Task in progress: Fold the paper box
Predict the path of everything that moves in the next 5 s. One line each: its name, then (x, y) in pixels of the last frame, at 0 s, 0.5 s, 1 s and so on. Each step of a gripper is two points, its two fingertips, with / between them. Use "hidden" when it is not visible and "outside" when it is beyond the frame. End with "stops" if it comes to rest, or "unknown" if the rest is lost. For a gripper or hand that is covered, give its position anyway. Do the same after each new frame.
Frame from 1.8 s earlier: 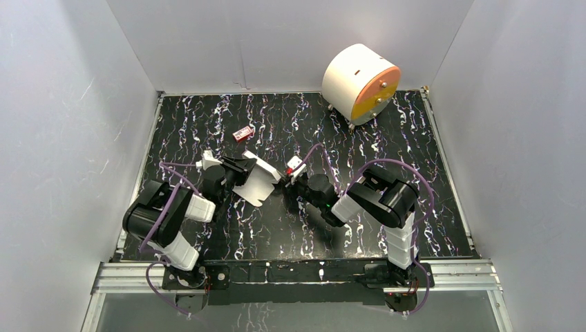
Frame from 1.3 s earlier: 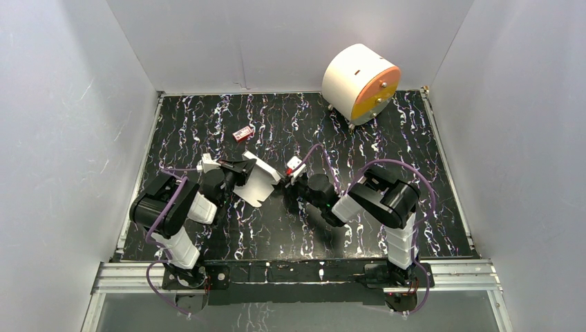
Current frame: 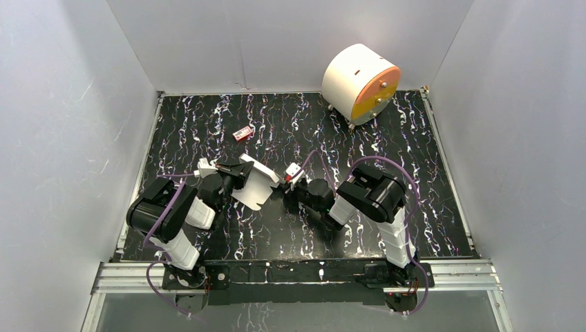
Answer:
white paper box: (255, 183) (260, 186) (272, 191) (261, 175) (259, 173) (257, 176) (257, 176) (257, 172) (256, 172) (254, 177) (254, 179)
robot's left gripper: (252, 161)/(253, 161) (256, 166)/(256, 165) (263, 174)/(263, 173) (266, 181)/(266, 180) (272, 180)/(277, 175) (275, 173)/(279, 172) (277, 175)/(279, 175) (277, 171)/(278, 171) (275, 171)/(277, 172) (263, 181)/(272, 184) (265, 175)/(279, 181)
robot's right gripper: (280, 182)/(281, 181) (282, 177)/(282, 177) (286, 173)/(286, 173) (286, 175)/(286, 175) (283, 177)/(283, 177) (282, 178)/(282, 178) stops

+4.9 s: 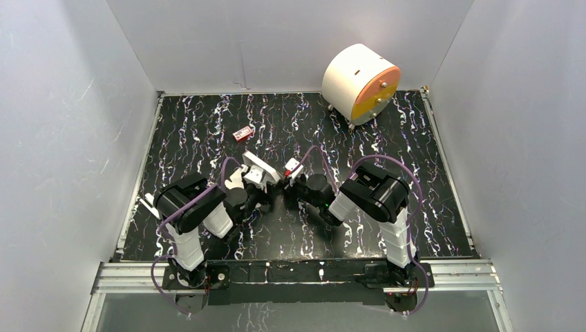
robot's left gripper: (265, 176)/(278, 182) (267, 175)/(273, 177) (267, 174)/(274, 175) (258, 173)/(270, 175) (265, 176)/(277, 178) (271, 172)/(275, 172) (262, 173)/(273, 174) (244, 165)/(257, 161) (249, 166)/(253, 159) (255, 160)/(256, 156) (255, 161)/(255, 160)

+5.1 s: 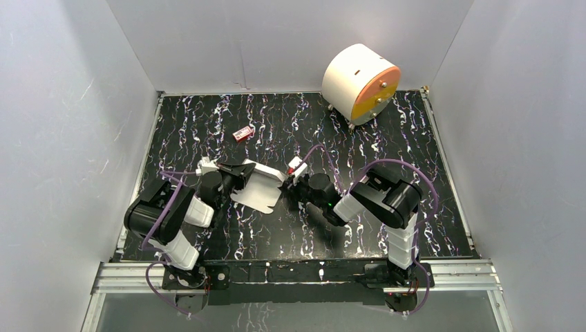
white paper box: (259, 186) (266, 190) (266, 188) (262, 187) (260, 189) (259, 190) (257, 192) (258, 193) (259, 194) stops
robot's left gripper: (255, 164)/(255, 163) (259, 174)/(259, 173) (267, 181)/(267, 180) (267, 186)/(268, 183) (254, 175)/(256, 166) (257, 165)/(258, 165) (254, 168)/(254, 167) (254, 170)/(254, 169) (257, 172)/(257, 171) (255, 173)/(255, 172) (253, 175)/(253, 174)
robot's right gripper: (285, 180)/(285, 180) (288, 179)/(288, 179) (287, 177)/(287, 177) (285, 178)/(285, 178) (284, 179)/(284, 179) (283, 180)/(283, 180) (287, 186)/(288, 186) (287, 186)/(287, 186) (288, 184)/(288, 184) (287, 188)/(287, 188) (286, 193)/(286, 193)

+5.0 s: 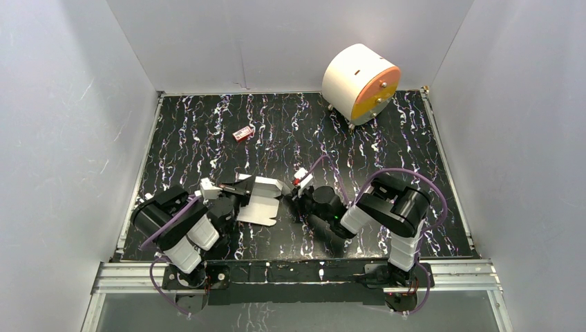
white paper box: (259, 199) (257, 195) (260, 194) (254, 185) (252, 187) (250, 188) (250, 188) (253, 189) (260, 190) (275, 196) (293, 205)
robot's left gripper: (253, 175)/(253, 174) (253, 173)/(253, 172) (262, 176)/(262, 175) (276, 190)/(276, 190) (267, 185)/(268, 183) (230, 156)/(239, 147) (231, 160)/(243, 152) (239, 164)/(246, 158) (241, 169)/(245, 165) (258, 187)/(262, 184) (264, 197)/(272, 192)
robot's right gripper: (286, 194)/(286, 194) (284, 190)/(284, 190) (286, 187)/(286, 187) (280, 179)/(280, 179) (282, 187)/(282, 187) (283, 190)/(283, 190) (284, 190)/(284, 190) (284, 188)/(284, 188) (286, 181)/(286, 181) (284, 179)/(284, 179) (280, 185)/(280, 185)

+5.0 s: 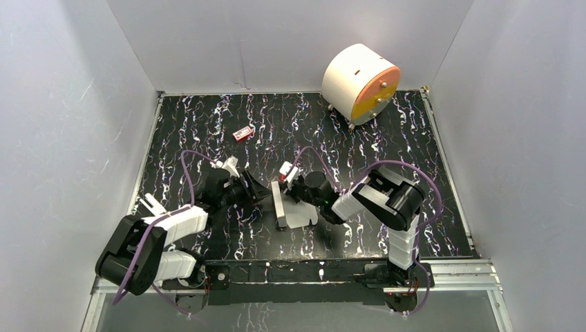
white paper box: (293, 205) (294, 205) (293, 206) (290, 207) (288, 208) (287, 208) (286, 207) (285, 209) (284, 211) (281, 216) (280, 216)
robot's left gripper: (264, 197)/(272, 192) (262, 188)/(274, 182) (269, 195)/(282, 192) (271, 191)/(276, 190) stops
robot's right gripper: (280, 185)/(280, 185) (282, 184)/(282, 184) (283, 184)/(283, 184) (286, 186)/(286, 186) (286, 187)/(286, 187) (290, 190)/(291, 189) (305, 181)/(308, 176) (296, 164)/(298, 159) (292, 177)/(292, 172) (293, 186)/(293, 180) (290, 190)/(289, 185)

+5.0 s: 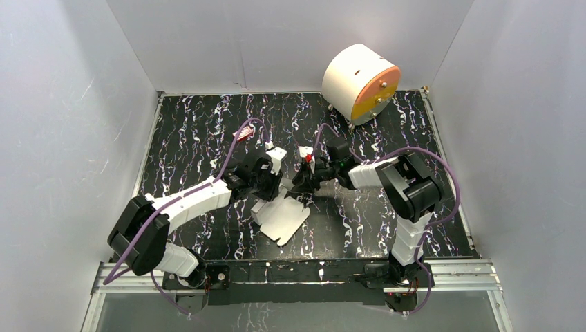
robot's left gripper: (272, 191)/(278, 194) (271, 189)/(277, 192) (271, 185)/(277, 187) (269, 187)/(275, 188) (268, 185)/(277, 185) (266, 182)/(275, 181) (268, 180)/(275, 179) (259, 182)/(273, 179) stops

